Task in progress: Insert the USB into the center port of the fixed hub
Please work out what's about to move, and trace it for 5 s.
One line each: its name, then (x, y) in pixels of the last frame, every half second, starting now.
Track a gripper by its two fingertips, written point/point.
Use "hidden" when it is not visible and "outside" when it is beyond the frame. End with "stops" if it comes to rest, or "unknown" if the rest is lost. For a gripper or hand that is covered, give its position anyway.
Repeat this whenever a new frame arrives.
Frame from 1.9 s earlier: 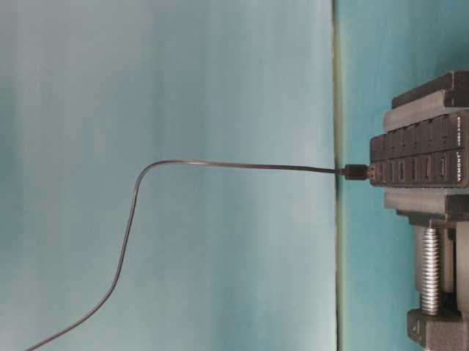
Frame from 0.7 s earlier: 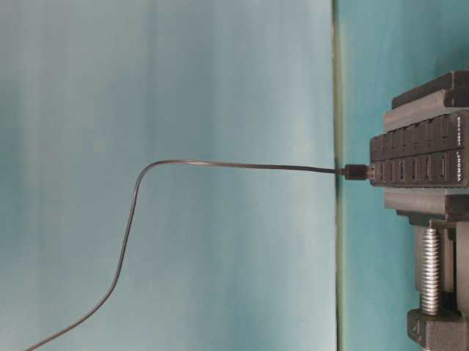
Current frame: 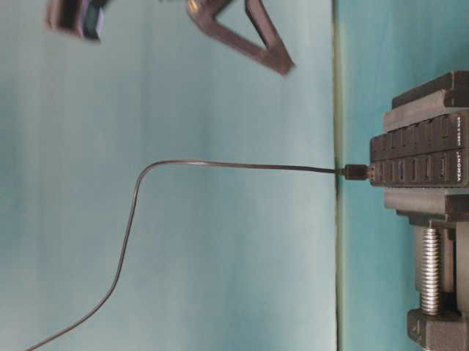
black USB plug with cable: (359, 173) (359, 173) (359, 173) (359, 173) (359, 173) (359, 173) (359, 173) (359, 173) (359, 173) (358, 173) (337, 175)
black robot gripper: (289, 72)/(292, 68) (308, 113)/(310, 109) (317, 138)/(319, 135) (323, 144)/(324, 141) (321, 156)/(322, 153) (345, 167)/(343, 164) (363, 175)/(356, 173) (362, 179)/(356, 176) (359, 177)/(357, 174) (356, 178)/(355, 174) (335, 179)/(334, 175)

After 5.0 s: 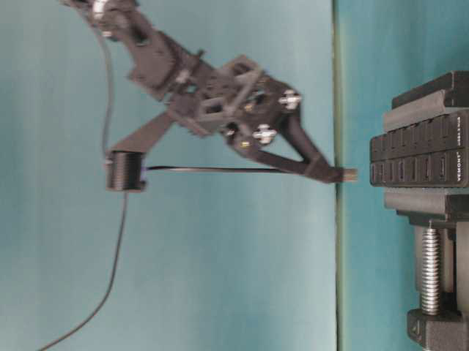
black USB plug with cable: (336, 175) (325, 171) (313, 171) (300, 171) (300, 171) (310, 171) (342, 170) (362, 174) (375, 173) (378, 173) (380, 169)
black robot gripper: (334, 179)/(333, 175) (322, 176)/(322, 173) (308, 176)/(309, 172) (295, 176)/(296, 171) (295, 175)/(296, 171) (305, 175)/(306, 172) (338, 175)/(338, 171) (358, 178)/(357, 175) (372, 179)/(371, 175) (376, 177)/(375, 174) (382, 173)/(380, 169)

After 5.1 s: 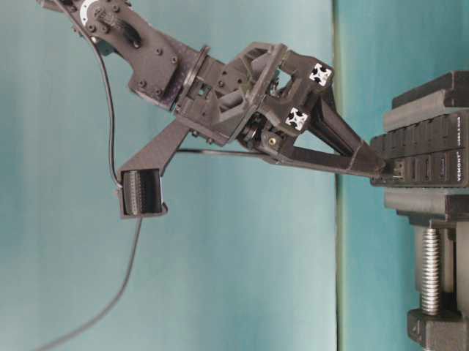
black USB plug with cable: (380, 168) (381, 170) (383, 173) (383, 172) (385, 172) (389, 172) stops
black robot gripper: (383, 172)/(381, 168) (384, 174)/(382, 171) (386, 178)/(384, 174) (388, 178)/(386, 174) (390, 177)/(388, 173) (394, 177)/(392, 173) (396, 177)/(394, 172) (399, 174)/(394, 171) (406, 166)/(392, 166) (400, 163)/(382, 164) (390, 162)/(369, 162)

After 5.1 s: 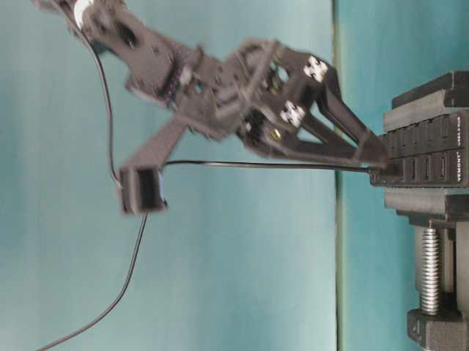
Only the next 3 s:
black robot gripper: (388, 162)/(366, 162) (357, 145)/(336, 149) (323, 134)/(304, 138) (300, 122)/(283, 127) (297, 118)/(281, 123) (300, 116)/(284, 121) (303, 114)/(286, 119)

